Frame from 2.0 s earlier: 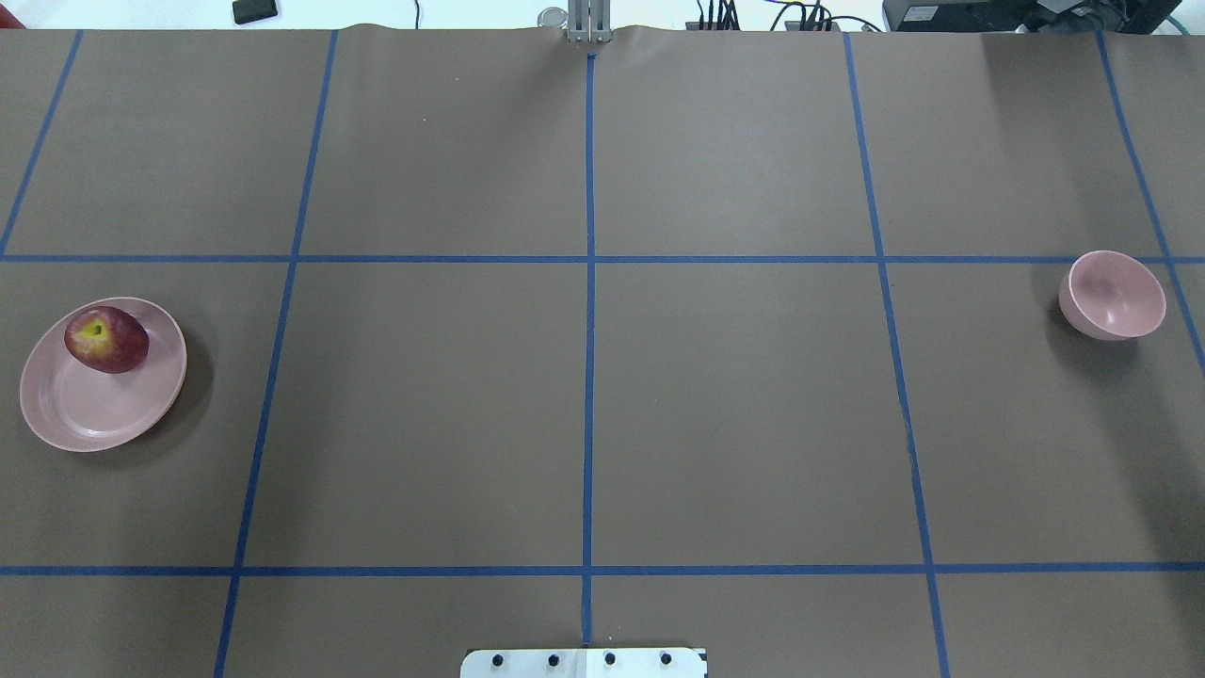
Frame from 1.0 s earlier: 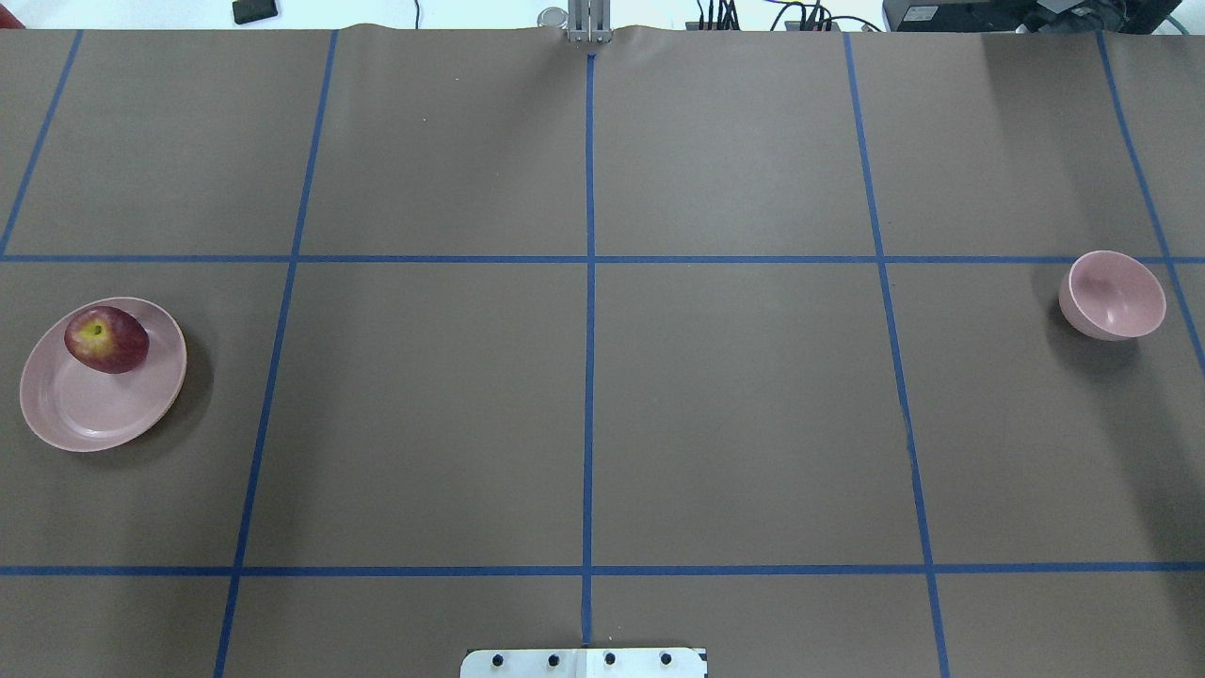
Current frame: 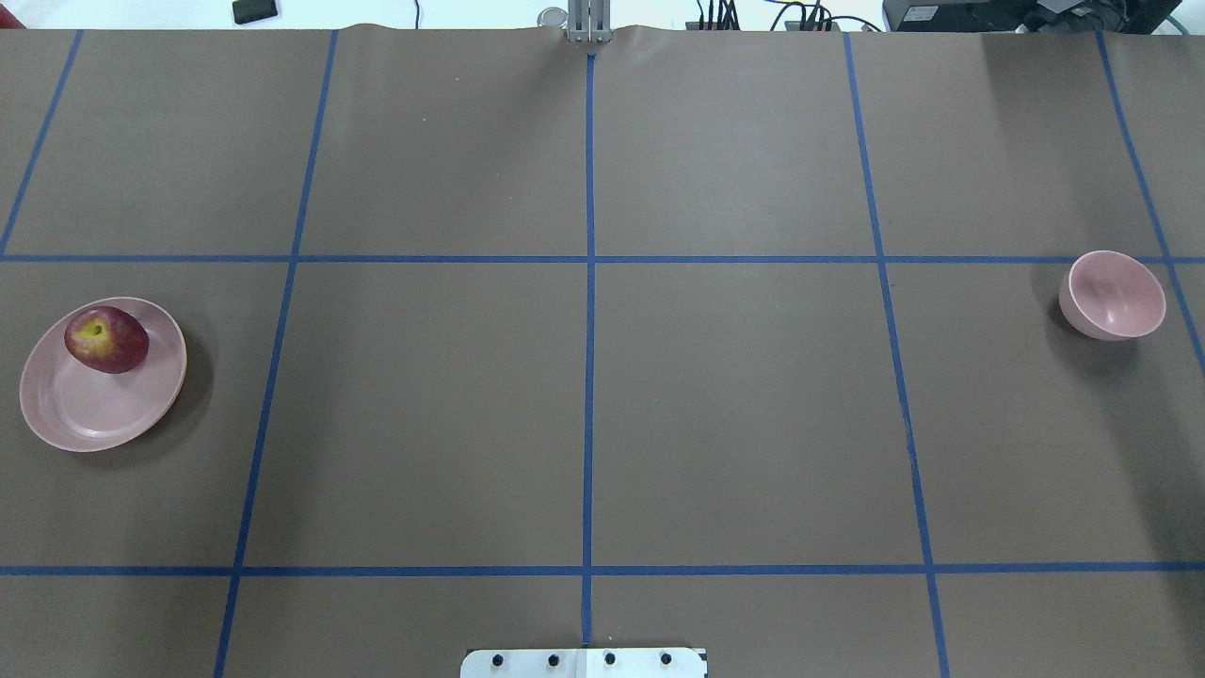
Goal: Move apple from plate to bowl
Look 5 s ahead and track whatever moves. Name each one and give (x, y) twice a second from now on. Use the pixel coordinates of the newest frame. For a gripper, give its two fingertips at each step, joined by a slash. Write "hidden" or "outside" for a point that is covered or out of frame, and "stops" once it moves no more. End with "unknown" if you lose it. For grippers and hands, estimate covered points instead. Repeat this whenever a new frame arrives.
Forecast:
small pink bowl: (1113, 296) (1113, 296) (1113, 296) (1113, 296) (1113, 296) (1100, 294) (1083, 273) (1011, 236) (682, 219) (606, 224) (582, 237)
robot's right gripper: outside outside (1160, 295)/outside (1115, 307)/(1176, 300) (1111, 312)/(1164, 306) (1127, 311)/(1139, 310) (1109, 276)/(1112, 276) (923, 239)/(926, 240) (714, 236)/(718, 237) (643, 244)/(646, 245) (619, 257)/(622, 258)

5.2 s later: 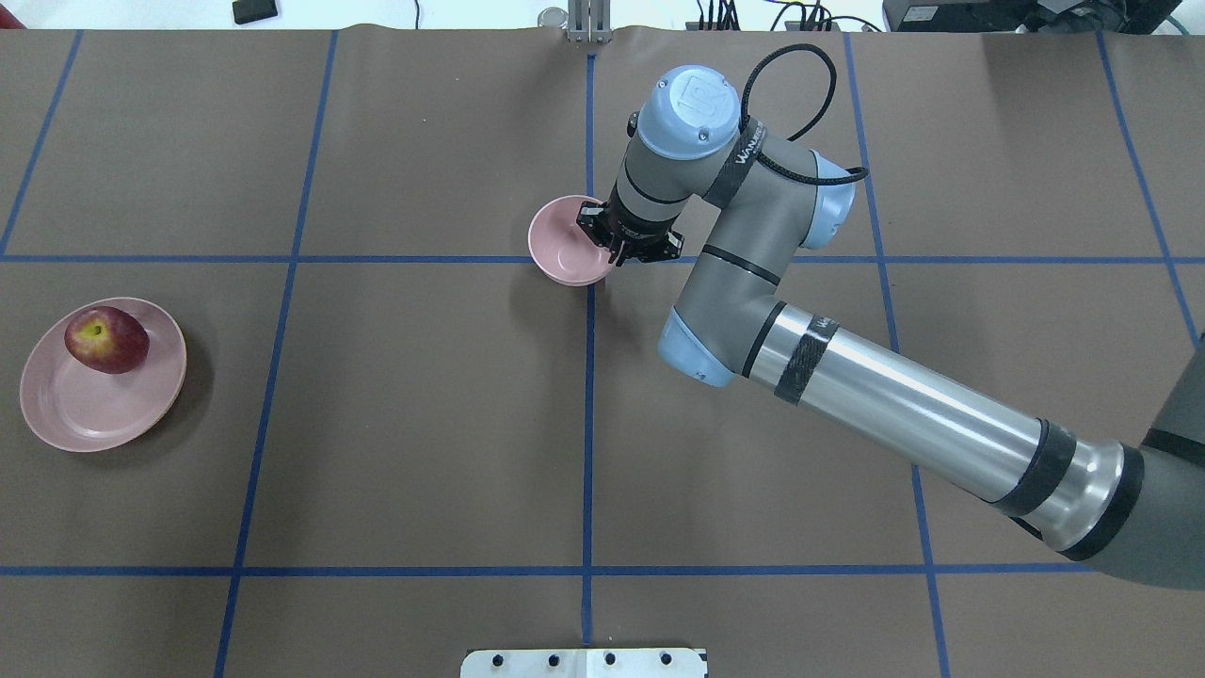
red apple: (107, 339) (107, 339) (107, 339) (107, 339) (107, 339) (107, 339) (107, 339) (113, 334) (270, 281) (439, 224) (559, 201)
robot's left gripper: outside outside outside/(53, 322) (44, 304)/(117, 307) (55, 324)/(127, 326) (72, 333)/(143, 336) (78, 337)/(142, 340) (86, 334)/(147, 334) (231, 276)/(298, 268) (429, 226)/(492, 212) (541, 199)/(598, 180)
robot's right gripper: (620, 258)/(623, 259) (612, 228)/(656, 245) (801, 224)/(865, 246) (860, 254)/(926, 270) (859, 255)/(925, 271) (860, 256)/(926, 271) (858, 254)/(923, 270) (858, 253)/(924, 269) (893, 245)/(959, 262) (1022, 255)/(1090, 260) (1076, 267)/(1144, 269)

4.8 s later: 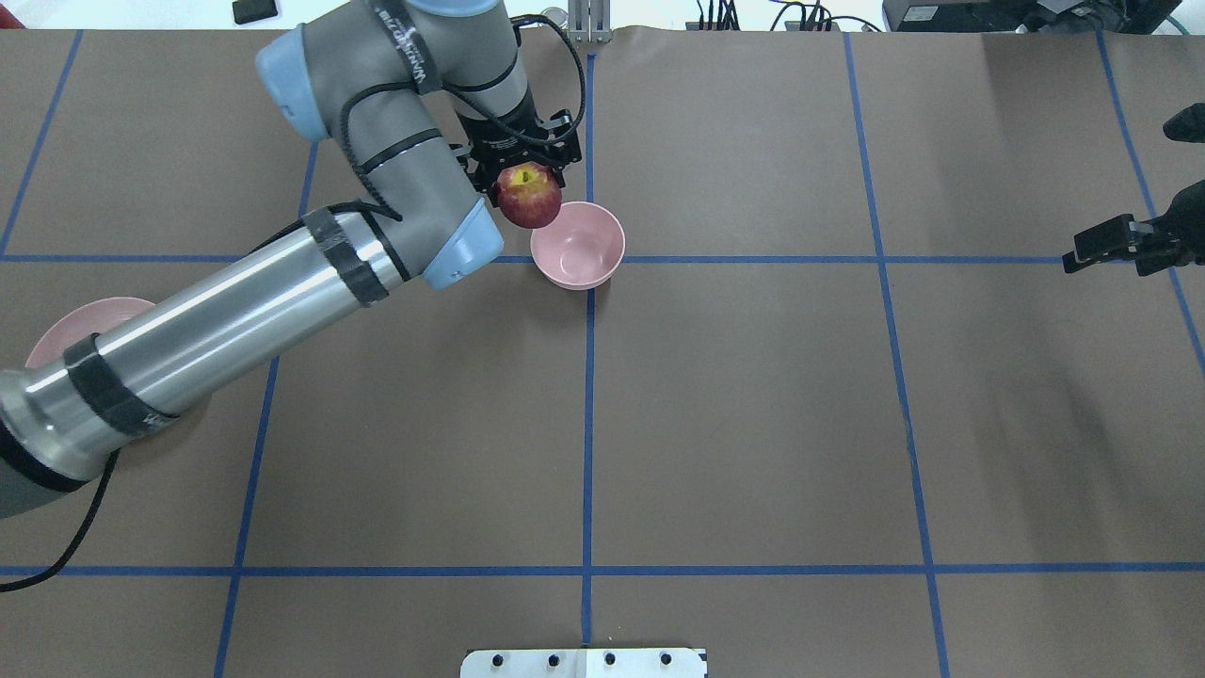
red apple: (527, 194) (582, 210) (585, 234) (597, 245) (574, 245) stops
robot's left gripper: (499, 197)/(558, 180) (556, 224)/(612, 206) (545, 236)/(601, 220) (542, 234)/(607, 215) (452, 232)/(524, 211) (177, 240)/(260, 244) outside/(15, 260) outside outside outside outside
robot's right gripper: (1067, 265)/(1134, 267) (1077, 268)/(1145, 270) (1078, 268)/(1146, 270) (1078, 269)/(1145, 271) (1080, 269)/(1148, 271) (1105, 262)/(1174, 265) (1143, 267)/outside (1192, 259)/outside outside outside outside

